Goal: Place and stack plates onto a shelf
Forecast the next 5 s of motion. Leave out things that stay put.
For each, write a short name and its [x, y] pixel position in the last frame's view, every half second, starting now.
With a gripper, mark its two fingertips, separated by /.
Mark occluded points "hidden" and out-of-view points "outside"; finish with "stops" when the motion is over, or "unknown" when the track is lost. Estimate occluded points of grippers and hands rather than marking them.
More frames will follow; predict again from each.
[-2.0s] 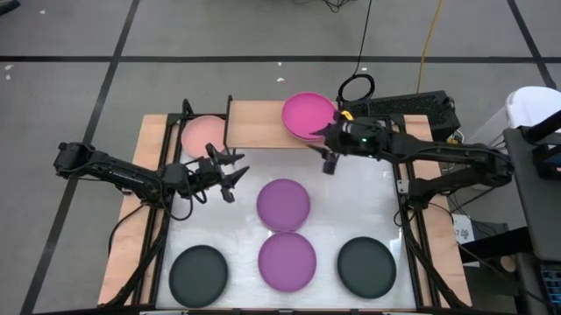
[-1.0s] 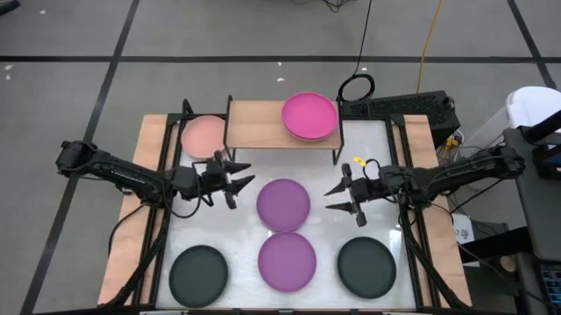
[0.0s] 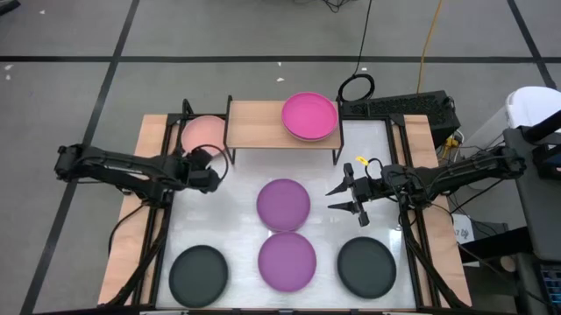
peach plate: [205, 136] [205, 136] [205, 136] [204, 136] [200, 134] [194, 132] [200, 113] [249, 94] [285, 95] [297, 105] [309, 115]
robot's left gripper: [201, 159]/[210, 166] [201, 156]/[209, 163] [203, 156]/[209, 164] [204, 152]/[210, 160] [209, 158]/[209, 158] [210, 157]/[210, 157] [211, 134]/[211, 134] [259, 116]/[259, 116] [298, 127]/[298, 127] [300, 134]/[300, 136] [299, 128]/[298, 134]
robot's right gripper: [328, 206]/[325, 196] [327, 203]/[325, 193] [327, 203]/[325, 193] [327, 204]/[325, 194] [327, 204]/[325, 194] [327, 204]/[325, 194] [328, 203]/[326, 193] [338, 198]/[335, 188] [360, 206]/[355, 195] stops

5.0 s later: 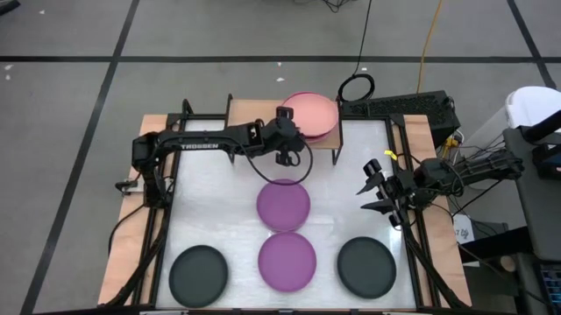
dark green plate: [366, 267] [366, 267] [366, 267] [366, 267] [366, 267] [366, 267] [366, 267] [354, 259] [339, 249] [320, 221] [283, 122]
robot's left gripper: [299, 128]/[298, 134] [296, 122]/[297, 132] [293, 132]/[296, 142] [277, 164]/[280, 174] [270, 167]/[274, 176] [270, 167]/[274, 176] [270, 168]/[274, 177] [270, 168]/[274, 177] [270, 166]/[274, 175] [250, 150]/[254, 160] [238, 143]/[243, 152]
robot's right gripper: [361, 206]/[355, 195] [360, 207]/[355, 196] [359, 208]/[353, 197] [356, 207]/[351, 197] [350, 209]/[346, 198] [339, 219]/[336, 210] [351, 240]/[349, 232] [352, 241]/[350, 233] [347, 234]/[347, 234] [319, 188]/[319, 188] [310, 93]/[310, 93]

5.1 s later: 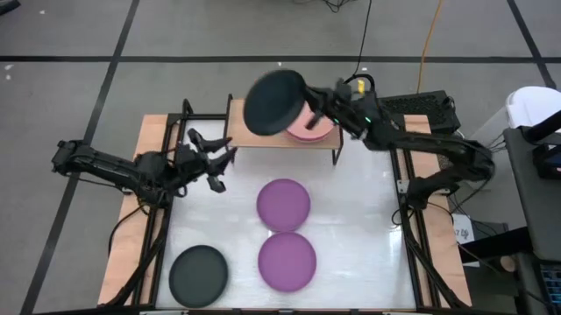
dark green plate: [275, 102] [251, 107] [252, 113] [253, 114] stops
purple plate: [283, 205] [283, 205] [283, 205] [283, 205] [283, 205] [283, 205] [283, 205] [283, 205] [283, 205] [282, 202] [277, 189]
robot's left gripper: [232, 138]/[237, 147] [231, 137]/[236, 146] [231, 137]/[236, 146] [231, 137]/[236, 146] [232, 138]/[237, 147] [241, 151]/[245, 161] [263, 174]/[265, 184] [267, 211]/[265, 220] [266, 221]/[261, 229] [265, 213]/[261, 220] [264, 214]/[262, 219]
robot's right gripper: [300, 85]/[300, 85] [270, 89]/[270, 89] [271, 96]/[272, 95] [274, 96]/[275, 95] [274, 96]/[275, 95] [283, 109]/[284, 107] [320, 155]/[320, 153] [342, 161]/[342, 159] stops

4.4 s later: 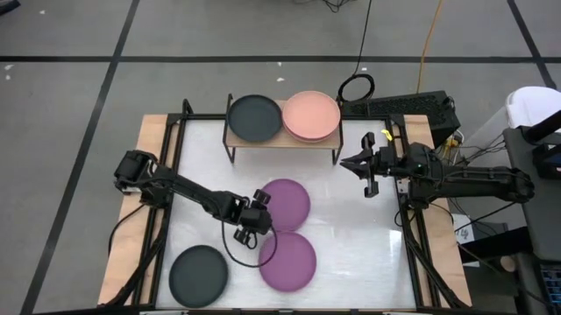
purple plate: [283, 205] [278, 192] [273, 179] [266, 160] [258, 132] [253, 116] stops
robot's left gripper: [266, 215]/[262, 222] [265, 213]/[262, 219] [264, 208]/[264, 209] [252, 170]/[252, 170] [244, 137]/[244, 137] [245, 133]/[245, 137] [244, 128]/[244, 131] [246, 125]/[247, 129] [246, 126]/[246, 129] [245, 122]/[246, 134] [233, 111]/[237, 125]

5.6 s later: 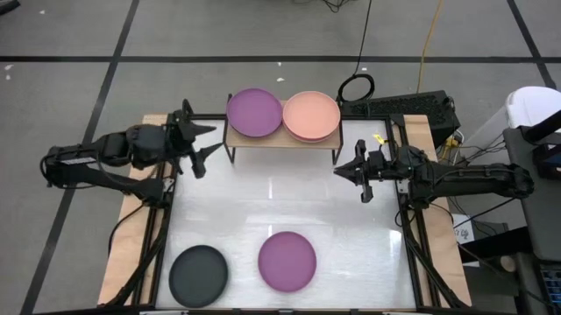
purple plate: [287, 262] [287, 262] [287, 262] [287, 262] [292, 260] [300, 257] [299, 240] [283, 202] [270, 158] [259, 115] [256, 104]
robot's left gripper: [218, 128]/[224, 142] [228, 143]/[233, 157] [230, 153]/[234, 166] [229, 153]/[233, 166] [230, 154]/[234, 167] [230, 154]/[234, 167] [230, 154]/[234, 167] [229, 153]/[233, 166] [226, 149]/[231, 163] stops
robot's right gripper: [334, 171]/[334, 169] [321, 192]/[320, 190] [305, 221]/[304, 219] [298, 236]/[297, 233] [296, 236]/[294, 228] [299, 231]/[298, 226] [297, 228]/[297, 228] [286, 193]/[286, 193] [285, 116]/[285, 116] [274, 94]/[274, 94] [277, 82]/[277, 82]

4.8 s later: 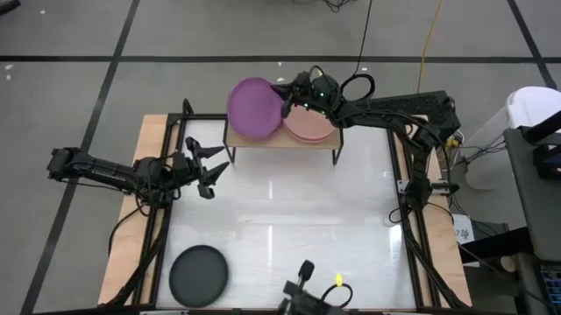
dark green plate: [198, 276] [198, 276] [198, 276] [198, 276] [198, 276] [198, 276] [198, 276] [201, 277] [227, 239] [252, 176] [267, 114]
robot's left gripper: [224, 148]/[229, 162] [223, 146]/[227, 161] [225, 152]/[229, 168] [248, 181]/[246, 196] [245, 220]/[240, 233] [238, 230]/[233, 243] [220, 238]/[214, 250] [220, 245]/[216, 252] [231, 221]/[231, 221] [248, 131]/[248, 131] [255, 97]/[255, 97]
robot's right gripper: [273, 86]/[273, 86] [278, 82]/[280, 81] [276, 90]/[277, 84] [304, 144]/[303, 135] [326, 168]/[326, 159] [327, 180]/[326, 171] stops

